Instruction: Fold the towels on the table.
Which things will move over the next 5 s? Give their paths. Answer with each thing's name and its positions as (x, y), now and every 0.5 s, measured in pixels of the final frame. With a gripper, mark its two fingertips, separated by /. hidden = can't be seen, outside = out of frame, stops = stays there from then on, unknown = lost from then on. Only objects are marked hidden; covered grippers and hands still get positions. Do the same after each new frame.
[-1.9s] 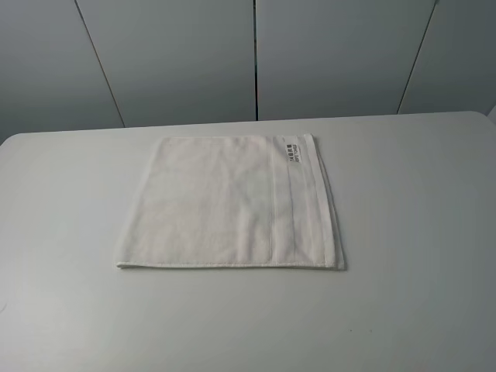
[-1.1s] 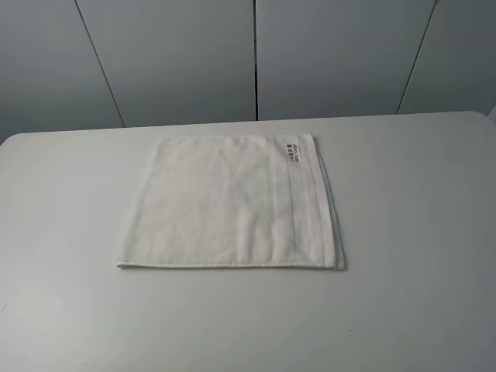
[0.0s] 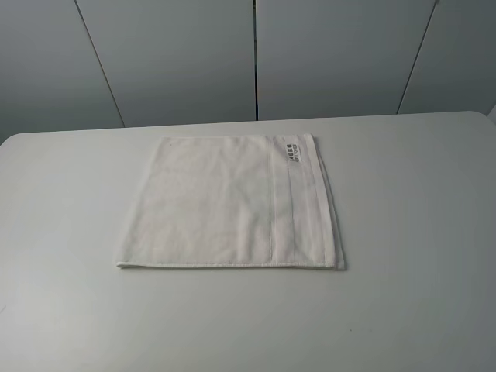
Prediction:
left black gripper: outside outside outside outside outside outside outside (66, 221)/(56, 182) (92, 241)/(89, 200) (117, 251)/(118, 212) (119, 264)/(122, 223)
right black gripper: outside outside outside outside outside outside (429, 121)/(444, 106) (368, 196)/(373, 166) (337, 250)/(335, 214) (334, 266)/(330, 229) (332, 268)/(328, 231)

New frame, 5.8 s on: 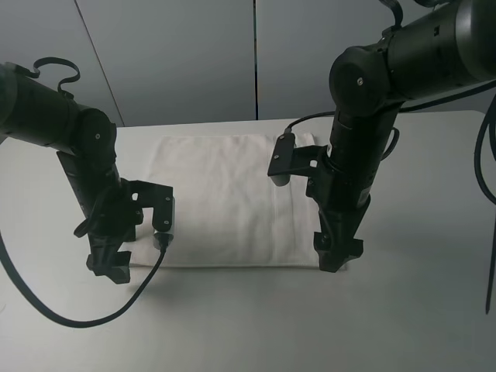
left black gripper: (123, 283)/(129, 241) (124, 284)/(130, 242) (124, 284)/(130, 242) (123, 284)/(130, 242) (123, 284)/(130, 242) (123, 284)/(130, 242) (123, 284)/(130, 242) (123, 284)/(130, 242) (123, 284)/(130, 242) (124, 281)/(130, 245) (126, 270)/(129, 253)
right black gripper: (328, 271)/(325, 234) (330, 277)/(328, 239) (331, 285)/(329, 245) (334, 291)/(330, 250) (336, 294)/(331, 251) (334, 291)/(329, 250) (333, 285)/(329, 251) (329, 272)/(326, 254) (324, 254)/(323, 250) (322, 249)/(322, 245) (322, 249)/(322, 245)

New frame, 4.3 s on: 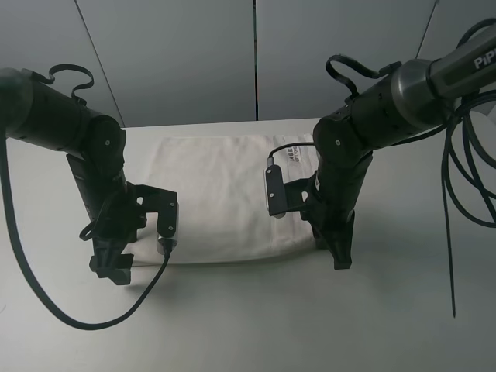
white towel: (233, 200) (232, 200) (231, 202) (238, 214) (244, 225) (245, 223) (247, 228) (250, 225) (250, 218) (247, 209) (244, 195)
left black gripper: (123, 284)/(130, 242) (125, 275)/(129, 250) (128, 262)/(129, 258) (128, 272)/(129, 268) (127, 280)/(128, 276) (120, 268)/(121, 263) (111, 275)/(113, 269) (112, 254)/(114, 248) (116, 224)/(117, 218) (119, 195)/(120, 190) (122, 168)/(124, 163)
right black gripper: (322, 249)/(322, 245) (322, 249)/(322, 245) (323, 251)/(322, 247) (334, 273)/(333, 269) (344, 293)/(343, 288) (354, 281)/(353, 275) (369, 281)/(367, 275) (375, 264)/(373, 257) (362, 229)/(362, 224) (351, 199)/(351, 194) (342, 174)/(343, 169)

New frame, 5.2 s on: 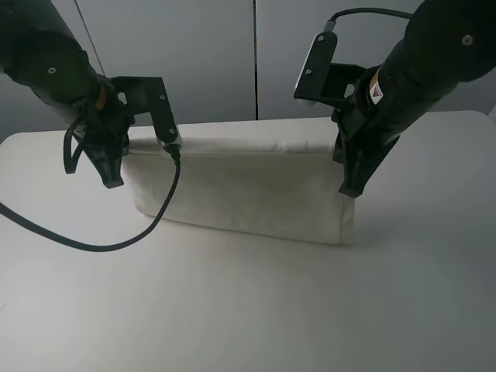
white towel: (243, 188) (239, 189) (249, 195) (256, 196) (264, 198) stops
left black gripper: (124, 156)/(126, 151) (128, 149)/(129, 145) (142, 163)/(144, 158) (138, 170)/(143, 161) (133, 177)/(142, 164) (140, 174)/(139, 161) (151, 153)/(120, 146) (165, 153)/(123, 150) (171, 168)/(131, 164) (170, 179)/(132, 173) (171, 185)/(134, 178)
right black gripper: (339, 162)/(339, 157) (328, 164)/(329, 159) (327, 164)/(328, 160) (330, 177)/(328, 168) (332, 189)/(328, 176) (329, 192)/(333, 176) (344, 193)/(390, 190) (351, 201)/(415, 205) (348, 214)/(412, 219) (343, 217)/(405, 223) (337, 214)/(397, 223)

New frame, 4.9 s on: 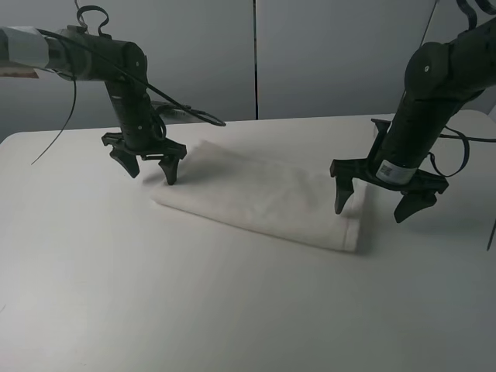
white towel: (265, 198) (265, 198) (265, 198) (265, 198) (265, 198) (265, 198) (264, 197) (263, 197) (261, 196) (254, 194) (247, 192)
right black gripper: (338, 214)/(398, 222) (335, 215)/(395, 226) (324, 215)/(382, 229) (321, 221)/(380, 227) (319, 216)/(377, 225) (313, 216)/(367, 225) (318, 216)/(357, 221) (322, 217)/(346, 218) (323, 215)/(334, 213) (308, 204)/(319, 202) (293, 192)/(303, 190)

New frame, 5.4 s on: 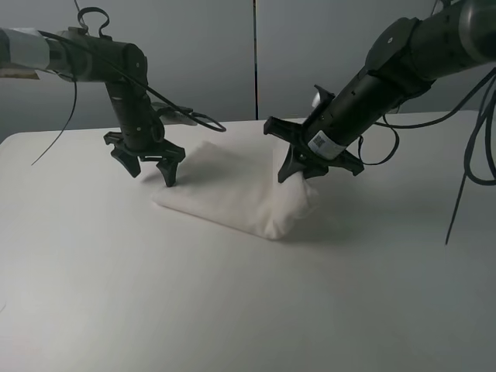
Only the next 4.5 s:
white towel: (241, 190) (226, 182) (218, 169) (215, 167) (213, 167) (212, 170) (208, 171) (209, 171) (206, 168) (201, 165)
left black gripper: (171, 187)/(135, 177) (171, 187)/(136, 177) (171, 187)/(136, 177) (172, 187)/(137, 177) (174, 187)/(139, 178) (177, 187)/(142, 180) (171, 157)/(137, 155) (158, 120)/(124, 118) (148, 97)/(112, 94) (135, 83)/(98, 77)
right black gripper: (280, 182)/(290, 181) (258, 155)/(267, 157) (236, 133)/(245, 136) (221, 123)/(230, 127) (214, 125)/(224, 128) (208, 131)/(218, 134) (206, 131)/(216, 134) (210, 128)/(219, 132) (206, 121)/(215, 125) (205, 120)/(215, 124)

